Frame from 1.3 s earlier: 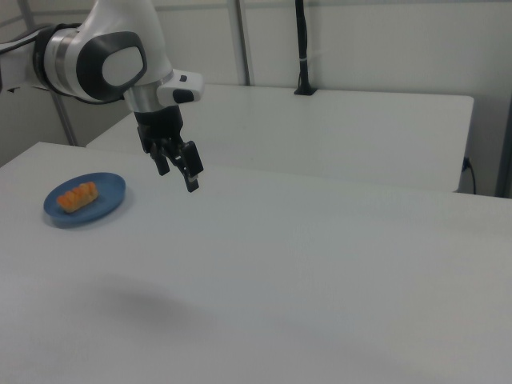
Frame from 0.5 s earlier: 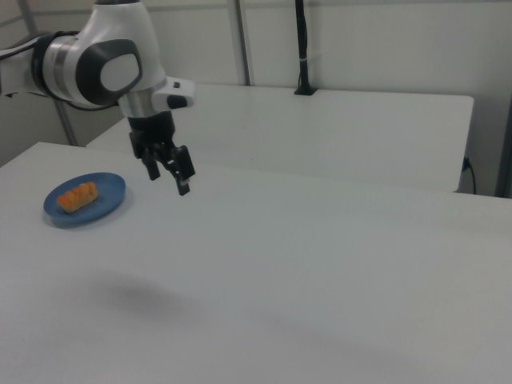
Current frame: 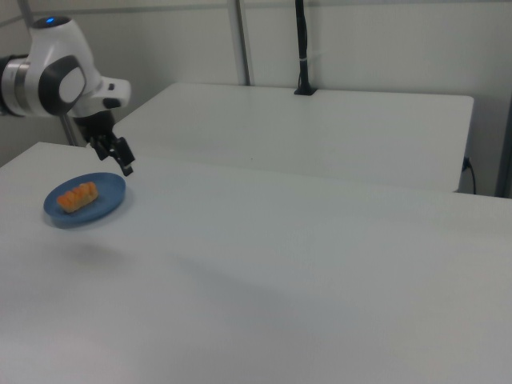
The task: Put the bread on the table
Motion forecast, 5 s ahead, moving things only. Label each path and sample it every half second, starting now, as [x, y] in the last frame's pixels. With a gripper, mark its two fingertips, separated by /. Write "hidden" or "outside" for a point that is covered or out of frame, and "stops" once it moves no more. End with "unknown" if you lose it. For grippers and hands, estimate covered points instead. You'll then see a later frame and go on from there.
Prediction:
orange bread roll: [78, 197] [78, 197] [78, 197] [78, 197] [79, 197] [80, 197] [82, 197] [93, 191] [121, 174] [148, 158] [186, 156]
gripper: [130, 174]/[108, 159] [94, 172]/[74, 157] [88, 195]/[69, 182] [88, 198]/[69, 186] [87, 203]/[69, 190] [88, 205]/[72, 194] [88, 202]/[81, 199] [88, 199]/[85, 198] [100, 174]/[97, 172] [137, 158]/[134, 157] [184, 154]/[181, 153]

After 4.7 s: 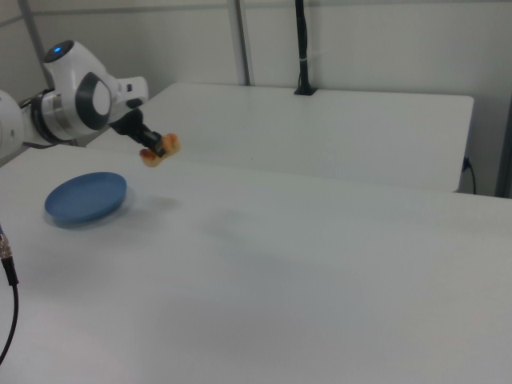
orange bread roll: [160, 150] [205, 160] [250, 169] [291, 193] [330, 226] [346, 241] [349, 246] [351, 250] stops
gripper: [162, 154]/[159, 153] [202, 157]/[199, 155] [251, 171]/[247, 170] [305, 194]/[300, 193] [344, 230]/[340, 229] [352, 251]/[347, 249] [364, 256]/[341, 249] [383, 261]/[348, 253] [375, 230]/[341, 220] [295, 187]/[266, 171] [176, 168]/[147, 153]

